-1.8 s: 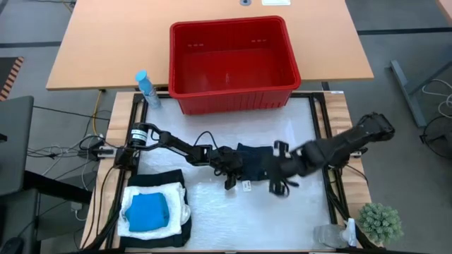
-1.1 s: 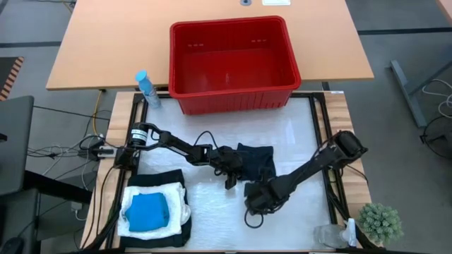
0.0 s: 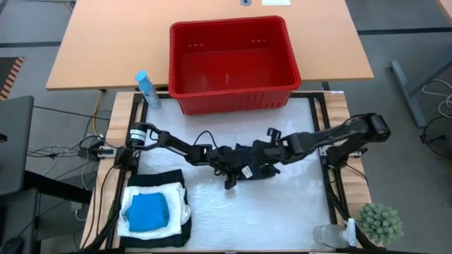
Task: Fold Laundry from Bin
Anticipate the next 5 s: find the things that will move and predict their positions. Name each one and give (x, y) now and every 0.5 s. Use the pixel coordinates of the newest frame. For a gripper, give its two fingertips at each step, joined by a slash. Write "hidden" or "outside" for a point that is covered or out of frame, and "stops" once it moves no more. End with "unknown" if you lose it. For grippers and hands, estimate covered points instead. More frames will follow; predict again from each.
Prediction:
navy blue garment: (254, 162) (250, 160) (248, 159) (249, 158) (249, 153) (249, 152) (248, 152) (248, 152) (248, 152) (247, 152) (251, 157)
robot's left gripper: (244, 179)/(244, 179) (233, 165)/(234, 167) (234, 152)/(235, 156) (247, 155)/(247, 156) (244, 148)/(245, 149) (248, 151)/(248, 152) (246, 141)/(248, 145) (242, 133)/(245, 139) (241, 134)/(244, 139) (231, 138)/(235, 143) (230, 155)/(235, 159)
robot's right gripper: (257, 151)/(257, 151) (260, 155)/(261, 154) (255, 153)/(255, 153) (259, 149)/(259, 149) (261, 146)/(261, 146) (263, 154)/(267, 152) (267, 155)/(273, 156) (259, 162)/(266, 164) (259, 160)/(266, 162) (255, 162)/(260, 163) (262, 163)/(269, 164)

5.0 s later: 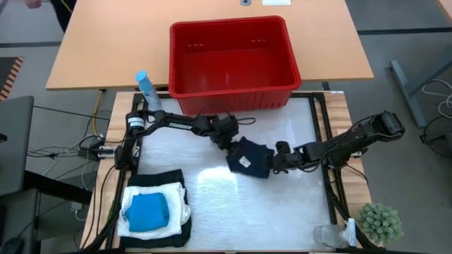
navy blue garment: (251, 157) (251, 158) (252, 158) (252, 158) (247, 159) (242, 157) (236, 155) (223, 156) (197, 155) (172, 154) (154, 153)
robot's left gripper: (230, 155)/(235, 159) (230, 152)/(235, 155) (231, 150)/(236, 153) (231, 150)/(237, 154) (232, 149)/(237, 153) (228, 145)/(233, 148) (221, 121)/(224, 123) (186, 97)/(189, 99) (172, 100)/(175, 102) (167, 101)/(170, 103) (165, 100)/(168, 103)
robot's right gripper: (262, 163)/(269, 164) (268, 165)/(275, 165) (267, 162)/(274, 162) (268, 158)/(275, 158) (265, 165)/(270, 164) (265, 163)/(265, 163) (251, 154)/(252, 154) (227, 151)/(228, 151) (200, 152)/(200, 152) (170, 147)/(171, 147) (159, 156)/(160, 156)

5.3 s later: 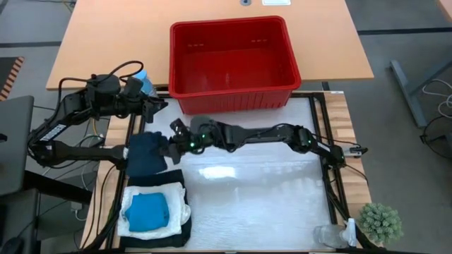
navy blue garment: (146, 154) (146, 169) (147, 183) (148, 192) (149, 198) (150, 199) (152, 197) (153, 196) stops
robot's left gripper: (165, 99)/(168, 102) (164, 99)/(167, 102) (164, 99)/(167, 102) (164, 99)/(167, 102) (163, 103)/(166, 106) (162, 111)/(165, 114) (162, 138)/(162, 143) (165, 168)/(165, 173) (148, 192)/(148, 192) (154, 198)/(154, 198) (156, 200)/(156, 200)
robot's right gripper: (152, 153)/(152, 152) (147, 163)/(147, 163) (147, 182)/(147, 182) (156, 203)/(156, 202) (162, 205)/(163, 204) (158, 206)/(159, 204) (167, 206)/(168, 202) (168, 199)/(169, 195) (169, 199)/(170, 196) (169, 199)/(170, 196) (173, 192)/(174, 189)

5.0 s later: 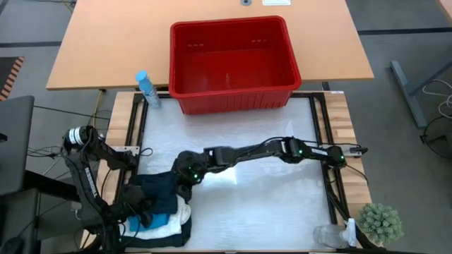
robot's left gripper: (156, 200)/(156, 200) (156, 201)/(156, 201) (157, 202)/(157, 202) (158, 205)/(158, 205) (150, 206)/(150, 206) (154, 216)/(154, 218) (146, 207)/(145, 217) (149, 208)/(149, 217) (147, 201)/(146, 209) (142, 201)/(142, 201) (137, 209)/(137, 209)
robot's right gripper: (173, 192)/(174, 189) (161, 197)/(162, 192) (167, 203)/(167, 198) (172, 205)/(172, 200) (169, 206)/(169, 201) (165, 200)/(165, 195) (166, 200)/(166, 196) (167, 200)/(167, 195) (168, 198)/(168, 193) (169, 201)/(169, 196) (167, 190)/(167, 186)

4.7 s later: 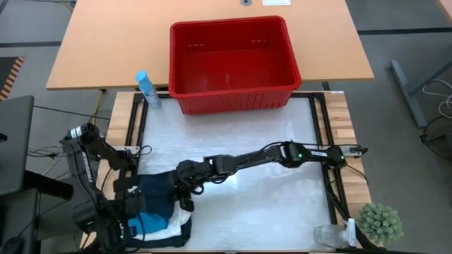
navy blue garment: (156, 196) (156, 195) (155, 192) (154, 191) (154, 191) (153, 193) (153, 195) (152, 203) (151, 213) stops
robot's left gripper: (139, 207)/(139, 207) (141, 205)/(141, 205) (142, 198)/(142, 198) (145, 196)/(145, 196) (146, 195)/(146, 195) (147, 193)/(147, 193) (143, 198)/(143, 198) (132, 221)/(132, 221) (140, 235)/(140, 236) (135, 224)/(136, 231) (133, 220)/(135, 230)
robot's right gripper: (169, 201)/(169, 196) (167, 182)/(166, 177) (174, 229)/(171, 224) (158, 229)/(157, 226) (154, 218)/(154, 214) (157, 214)/(157, 211) (160, 213)/(160, 209) (161, 211)/(162, 208) (161, 206)/(161, 204) (166, 197)/(167, 194) (155, 192)/(155, 188)

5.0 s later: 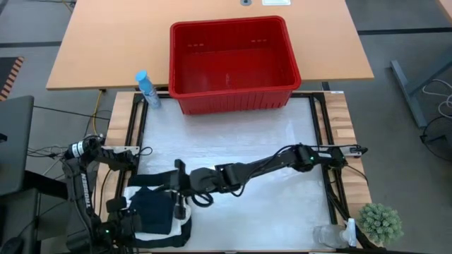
robot's left gripper: (133, 220)/(135, 230) (134, 219)/(136, 229) (131, 219)/(133, 229) (136, 221)/(137, 232) (153, 206)/(156, 216) (147, 193)/(152, 200) (151, 195)/(153, 198) (149, 198)/(149, 198) (150, 193)/(150, 193) (150, 193)/(150, 193) (150, 209)/(150, 209)
robot's right gripper: (155, 192)/(155, 188) (148, 206)/(148, 203) (151, 209)/(151, 206) (153, 211)/(153, 208) (154, 212)/(154, 209) (153, 208)/(153, 205) (154, 201)/(153, 198) (171, 216)/(170, 215) (158, 213)/(158, 212) (166, 210)/(166, 210) (166, 206)/(166, 206)

